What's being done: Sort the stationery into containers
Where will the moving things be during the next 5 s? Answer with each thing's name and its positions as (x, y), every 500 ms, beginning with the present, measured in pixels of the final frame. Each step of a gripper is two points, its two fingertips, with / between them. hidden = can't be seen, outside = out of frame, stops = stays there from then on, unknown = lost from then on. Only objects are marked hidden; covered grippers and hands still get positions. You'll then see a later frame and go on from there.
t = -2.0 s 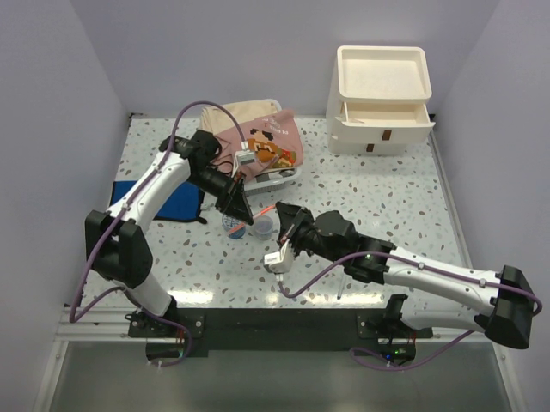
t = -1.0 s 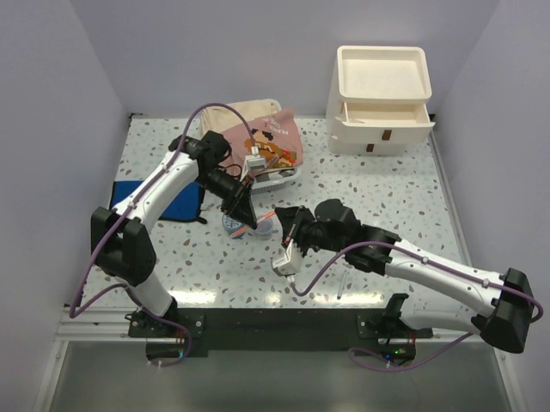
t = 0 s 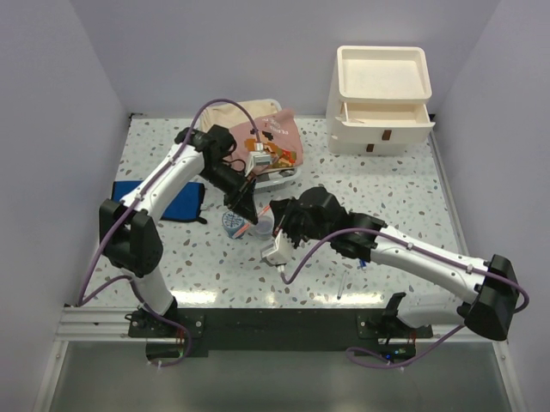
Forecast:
orange pen: (253, 221) (254, 217) (265, 210) (275, 179) (284, 153) (287, 132) (297, 128) (314, 115) (331, 102) hidden hidden
robot's left gripper: (259, 220)/(260, 221) (261, 216)/(261, 217) (268, 211)/(268, 212) (278, 180)/(278, 181) (285, 158)/(286, 160) (287, 127)/(287, 128) (296, 133)/(296, 134) (296, 132)/(296, 132) (265, 130)/(266, 135) (254, 149)/(256, 158) (252, 155)/(254, 165)
robot's right gripper: (269, 207)/(269, 207) (270, 204)/(270, 204) (281, 215)/(274, 208) (309, 205)/(313, 180) (312, 128)/(332, 114) (303, 123)/(317, 120) (291, 120)/(300, 118) (292, 119)/(293, 119) (325, 94)/(326, 94) (357, 105)/(358, 105) (363, 104)/(363, 103)

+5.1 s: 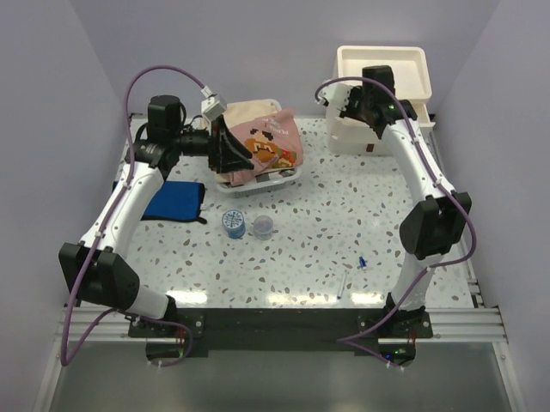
orange pen: hidden hidden hidden hidden (372, 107) (370, 115) (368, 122) stops
white pen: (342, 286) (342, 286) (342, 286) (342, 286) (342, 286) (342, 286) (342, 286) hidden hidden hidden (371, 289)
robot's left gripper: (252, 155)/(254, 164) (252, 154)/(254, 164) (252, 153)/(254, 162) (252, 152)/(254, 162) (273, 182)/(274, 197) (285, 242)/(289, 252) (299, 279)/(310, 286) (326, 283)/(339, 291) (341, 289)/(352, 295) (347, 287)/(356, 293) (330, 274)/(337, 281)
robot's right gripper: (362, 106)/(362, 105) (368, 105)/(368, 104) (370, 114)/(373, 102) (374, 109)/(381, 94) (378, 167)/(391, 148) (384, 236)/(398, 218) (396, 215)/(421, 205) (397, 213)/(426, 206) (397, 212)/(427, 207) (400, 203)/(429, 198) (404, 230)/(428, 218)

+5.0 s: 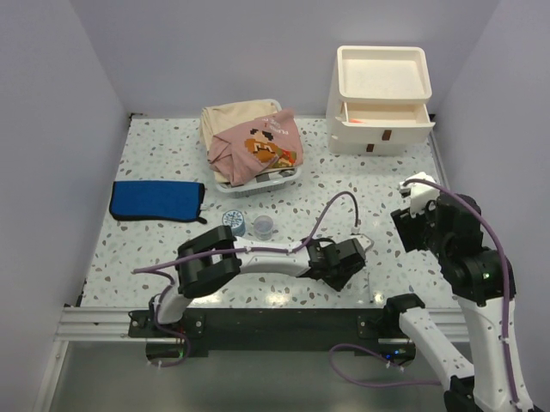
white pen: (370, 289) (374, 289) (376, 289) (376, 289) (376, 289) (376, 289) (375, 289) (374, 289) (365, 289) (339, 288) (313, 287)
robot's left gripper: (335, 276)/(343, 283) (276, 204)/(285, 207) (247, 200)/(257, 201) (242, 188)/(254, 191) (245, 192)/(258, 196) (246, 194)/(260, 198) (240, 192)/(255, 196) (239, 190)/(253, 194) (238, 190)/(253, 194) (242, 213)/(258, 218) (272, 258)/(290, 267)
robot's right gripper: (404, 227)/(429, 216) (388, 233)/(405, 223) (373, 244)/(386, 236) (406, 272)/(406, 271) (399, 274)/(399, 274) (392, 283)/(392, 283) (381, 278)/(381, 278) (385, 286)/(385, 286) (374, 290)/(374, 289) (341, 277)/(341, 276) (325, 244)/(321, 238)

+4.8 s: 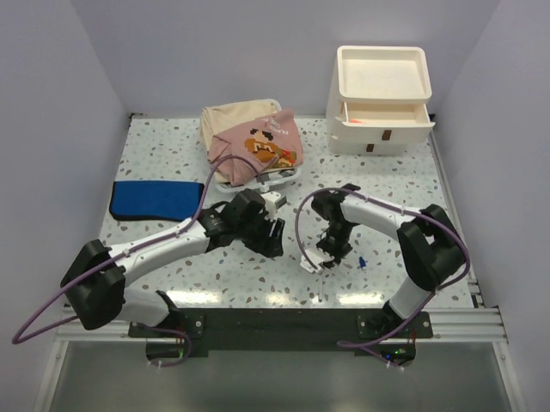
white pen: (322, 288) (308, 287) (311, 290) (315, 294) hidden hidden (290, 272) (282, 263) (273, 253) (274, 249) (276, 248)
robot's left gripper: (269, 246)/(283, 253) (278, 273)/(297, 279) (300, 285)/(313, 290) (321, 296)/(333, 307) (320, 293)/(327, 302) (326, 303)/(326, 303) (287, 263)/(287, 263) (279, 254)/(279, 254) (281, 252)/(281, 253) (281, 251)/(281, 251) (283, 248)/(283, 248)
robot's right gripper: (332, 266)/(331, 266) (336, 201)/(346, 183) (365, 172)/(396, 164) (366, 183)/(396, 169) (368, 191)/(400, 178) (374, 196)/(407, 183) (369, 213)/(395, 197) (350, 237)/(368, 224) (364, 262)/(377, 249) (362, 266)/(371, 254) (359, 268)/(366, 258)

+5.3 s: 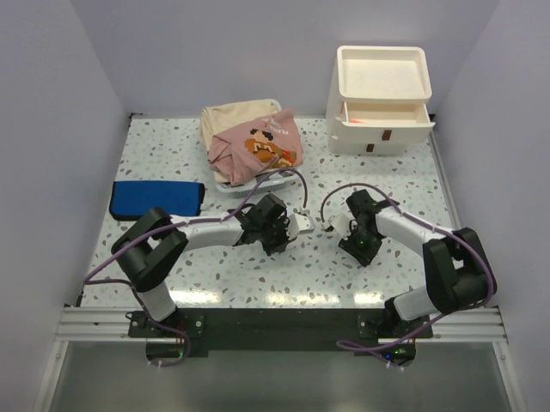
white pen: (278, 247) (278, 246) (280, 248) (281, 250) (289, 243) (296, 234) (295, 227) (293, 217) (289, 212) (288, 215) (289, 219)
blue pen cap: hidden hidden hidden (345, 244) (329, 241) (318, 231) (315, 222) (315, 211) (318, 206) (316, 205) (313, 205)
robot's left gripper: (283, 248)/(283, 248) (285, 247)/(285, 248) (284, 253)/(284, 253) (282, 257)/(282, 257) (292, 244)/(292, 245) (301, 232)/(301, 232) (298, 225)/(298, 226) (295, 212)/(295, 212) (295, 205)/(295, 206) (290, 209)/(290, 209) (291, 216)/(291, 216)
robot's right gripper: (363, 265)/(367, 259) (365, 262)/(366, 261) (367, 241)/(367, 239) (344, 245)/(344, 244) (329, 237)/(329, 236) (315, 229)/(314, 228) (316, 220)/(315, 219) (314, 211)/(314, 210) (322, 205)/(322, 204) (319, 203)/(319, 202) (314, 204)/(314, 203)

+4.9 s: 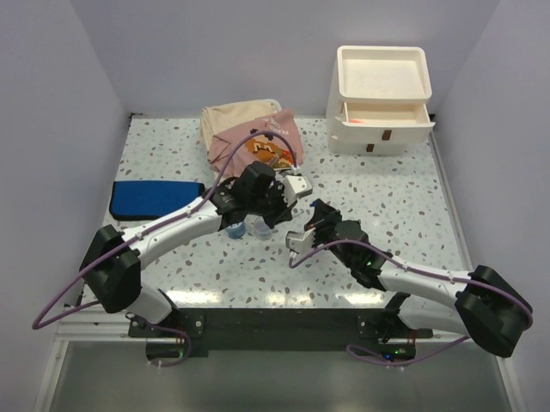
robot's right gripper: (315, 203)/(315, 202) (313, 207)/(313, 206) (312, 207)/(312, 206) (311, 207)/(311, 206) (311, 210)/(311, 209) (313, 208)/(313, 207) (312, 208)/(312, 207) (309, 210)/(309, 209) (307, 209)/(306, 208) (308, 213)/(307, 212) (309, 215)/(308, 214)

